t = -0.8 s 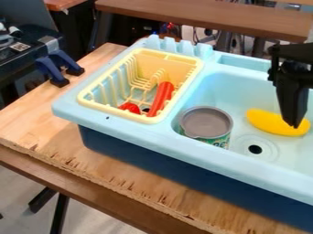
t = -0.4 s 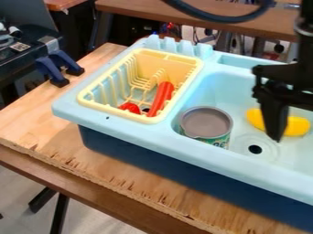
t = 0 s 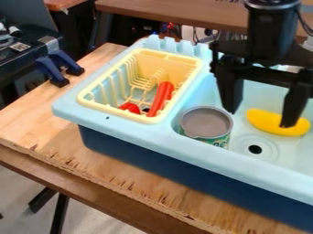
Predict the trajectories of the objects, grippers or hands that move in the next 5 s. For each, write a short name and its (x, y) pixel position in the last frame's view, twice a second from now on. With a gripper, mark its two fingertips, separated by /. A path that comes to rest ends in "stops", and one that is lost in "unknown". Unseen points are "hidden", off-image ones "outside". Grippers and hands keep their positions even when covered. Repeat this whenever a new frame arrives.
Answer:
green tin can with grey lid: (205, 131) (205, 131) (205, 131) (205, 131) (205, 131) (205, 131) (206, 131) (212, 132) (230, 134) (270, 143) (298, 154)
black robot gripper: (232, 113)/(287, 127) (206, 106)/(252, 121) (183, 110)/(224, 127) (175, 118)/(214, 136) (174, 117)/(212, 136) (173, 117)/(210, 135) (175, 118)/(211, 135) (184, 126)/(222, 138) (202, 132)/(242, 141) (239, 143)/(284, 150) (268, 161)/(307, 166)

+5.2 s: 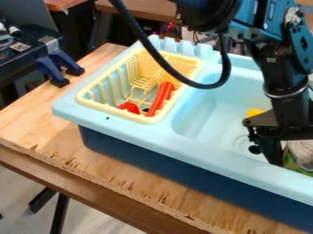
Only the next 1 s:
black robot gripper: (278, 168)/(311, 172) (274, 162)/(311, 172) (310, 147)/(311, 159)

